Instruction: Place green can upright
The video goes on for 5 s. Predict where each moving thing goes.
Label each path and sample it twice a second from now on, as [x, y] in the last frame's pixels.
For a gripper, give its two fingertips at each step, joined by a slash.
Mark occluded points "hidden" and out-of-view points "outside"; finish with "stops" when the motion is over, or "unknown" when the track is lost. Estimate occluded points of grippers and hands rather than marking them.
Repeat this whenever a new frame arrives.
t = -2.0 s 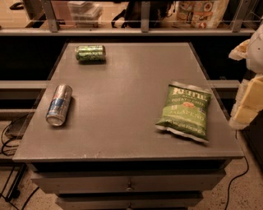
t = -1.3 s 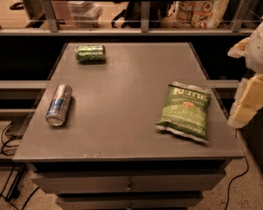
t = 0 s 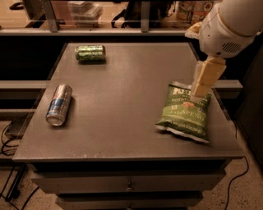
robot gripper: [196, 99]/[186, 34] [187, 96]/[175, 33] [169, 87]/[154, 27] [152, 77]/[133, 22] [134, 68]/[113, 15] [129, 69]/[107, 17] [120, 69]/[95, 23] [111, 68]/[85, 26] [104, 68]/[78, 27] [102, 68]/[75, 30] [99, 69]/[73, 32]

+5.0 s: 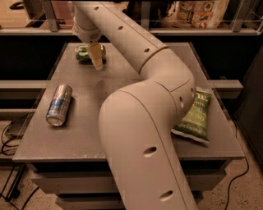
green can: [90, 53] [94, 55] [97, 54] [99, 54] [101, 55] [101, 54] [103, 50] [107, 45] [115, 41] [123, 40] [127, 41]
robot gripper: [99, 69]/[73, 32] [96, 67]/[80, 44] [93, 63]/[85, 48] [95, 63]/[86, 49] [98, 64]/[89, 50] [97, 63]/[88, 48] [99, 58]/[91, 43] [102, 52]/[95, 36] [110, 47]/[105, 29] [118, 45]/[114, 26] [122, 44]/[117, 25]

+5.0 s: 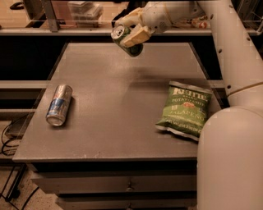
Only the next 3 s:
green can: [127, 41] [128, 42] [130, 43] [133, 45] [134, 50] [133, 56] [133, 60]
robot gripper: [122, 44]/[117, 25] [123, 44]/[122, 25] [125, 42]/[127, 26] [128, 43]/[131, 29] [129, 48]/[134, 34] [130, 53]/[135, 40] [130, 57]/[136, 45]

